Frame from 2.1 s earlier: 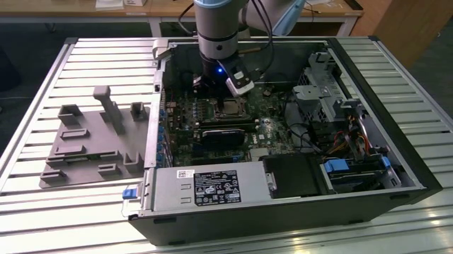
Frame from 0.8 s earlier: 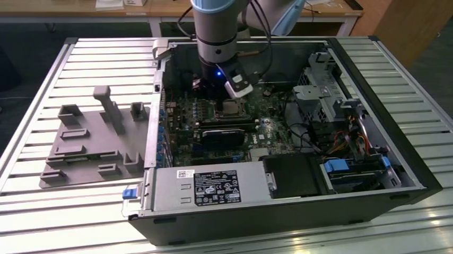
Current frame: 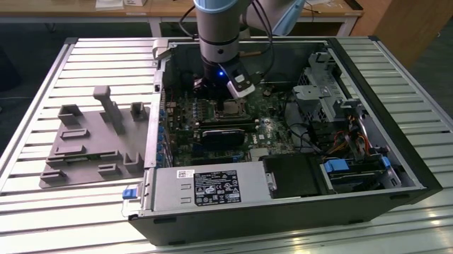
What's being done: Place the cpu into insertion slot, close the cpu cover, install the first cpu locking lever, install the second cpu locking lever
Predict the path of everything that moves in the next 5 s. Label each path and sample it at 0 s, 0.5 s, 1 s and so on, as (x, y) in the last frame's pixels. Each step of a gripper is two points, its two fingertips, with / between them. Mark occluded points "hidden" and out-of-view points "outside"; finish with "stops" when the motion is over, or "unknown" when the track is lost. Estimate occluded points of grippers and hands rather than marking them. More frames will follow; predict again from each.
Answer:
gripper: (222, 109)/(222, 109) (223, 109)/(223, 109) (224, 108)/(224, 108) (224, 106)/(224, 106) (225, 105)/(225, 105) (232, 105)/(232, 105) stops

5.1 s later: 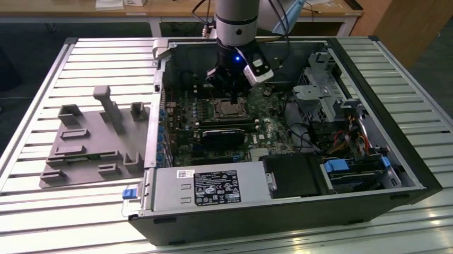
gripper: (234, 104)/(234, 104) (233, 104)/(232, 104) (228, 104)/(228, 104) (222, 105)/(222, 105) (216, 105)/(216, 105) (211, 105)/(210, 105) (209, 105)/(209, 105) (209, 103)/(209, 103) (210, 101)/(209, 101) (209, 97)/(208, 97) (207, 95)/(207, 95)

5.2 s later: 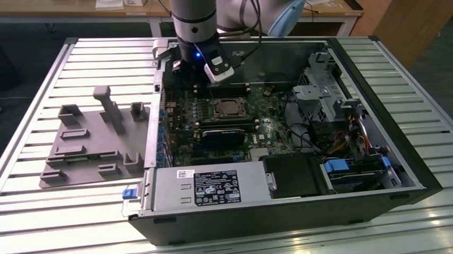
metal cpu locking lever: (212, 93) (212, 93) (212, 93) (212, 93) (215, 92) (220, 92) stops
gripper: (206, 94)/(206, 94) (203, 91)/(203, 91) (203, 88)/(203, 88) (204, 87)/(204, 87) (209, 87)/(209, 87) (217, 86)/(217, 86) (220, 86)/(220, 86) (220, 86)/(220, 86) (224, 87)/(224, 87) stops

